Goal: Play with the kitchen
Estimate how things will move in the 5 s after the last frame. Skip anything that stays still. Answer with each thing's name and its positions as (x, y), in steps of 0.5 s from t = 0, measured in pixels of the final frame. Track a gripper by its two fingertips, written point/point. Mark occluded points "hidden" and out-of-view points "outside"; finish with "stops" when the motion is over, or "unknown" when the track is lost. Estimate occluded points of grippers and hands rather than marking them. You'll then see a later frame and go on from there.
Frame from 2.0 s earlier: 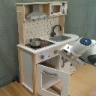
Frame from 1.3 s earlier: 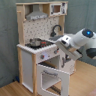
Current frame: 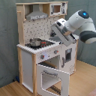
gripper: (53, 35)/(59, 43) (50, 32)/(56, 40) (49, 29)/(55, 36) (48, 30)/(55, 36) (48, 30)/(54, 36) (48, 30)/(55, 35) (47, 30)/(55, 35) (46, 31)/(54, 35) (45, 31)/(53, 35) (44, 32)/(51, 36) (42, 33)/(50, 36)

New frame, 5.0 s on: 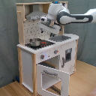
small steel pot: (36, 42) (36, 42) (36, 42) (36, 42) (36, 42) (36, 42) (37, 41) (38, 40) (41, 37) (46, 33) (50, 31)
gripper: (42, 33)/(50, 36) (41, 34)/(49, 37) (40, 34)/(48, 37) (39, 34)/(47, 37) (40, 35)/(47, 37) (39, 39)/(47, 41) (39, 43)/(46, 44) (43, 42)/(43, 42) (47, 37)/(47, 37) (52, 32)/(52, 32) (57, 29)/(57, 29)

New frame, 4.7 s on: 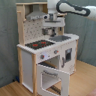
small steel pot: (47, 31) (52, 30) (56, 29) (58, 29) (60, 30) (61, 31) (61, 31) (62, 31) (62, 34) (61, 37) (60, 38)
gripper: (54, 31)/(54, 31) (59, 29)/(59, 29) (62, 29)/(62, 29) (64, 29)/(64, 29) (66, 30)/(66, 30) (67, 31)/(67, 31) (67, 32)/(67, 32) (67, 32)/(67, 32) (67, 35)/(67, 35) (64, 38)/(64, 38) (63, 39)/(63, 39)

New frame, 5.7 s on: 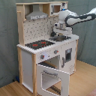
gripper: (58, 36)/(65, 38) (57, 35)/(64, 37) (56, 35)/(64, 37) (55, 36)/(63, 38) (54, 37)/(63, 40) (54, 41)/(63, 43) (55, 43)/(64, 46) (56, 45)/(66, 48) (58, 47)/(68, 51) (60, 49)/(69, 54) (62, 52)/(70, 56)

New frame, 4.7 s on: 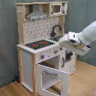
gripper: (61, 50)/(70, 54) (62, 53)/(70, 57) (63, 55)/(70, 59) (64, 61)/(71, 64) (64, 67)/(70, 69) (63, 68)/(69, 71) (63, 69)/(68, 74) (63, 70)/(67, 76) (64, 73)/(66, 80) (64, 75)/(65, 83) (64, 76)/(64, 85)

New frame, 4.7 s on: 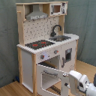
white oven door with window: (53, 83) (53, 83) (53, 83) (53, 83) (53, 83) (53, 83) (53, 82) (54, 80) (53, 78) (51, 75) (50, 74)
gripper: (64, 76)/(65, 84) (63, 77)/(64, 86) (63, 78)/(63, 88) (63, 80)/(62, 89) (62, 83)/(61, 92) (60, 82)/(59, 90) (61, 77)/(60, 84) (62, 74)/(60, 81) (58, 69)/(57, 76) (55, 66)/(54, 73) (53, 64)/(52, 71)

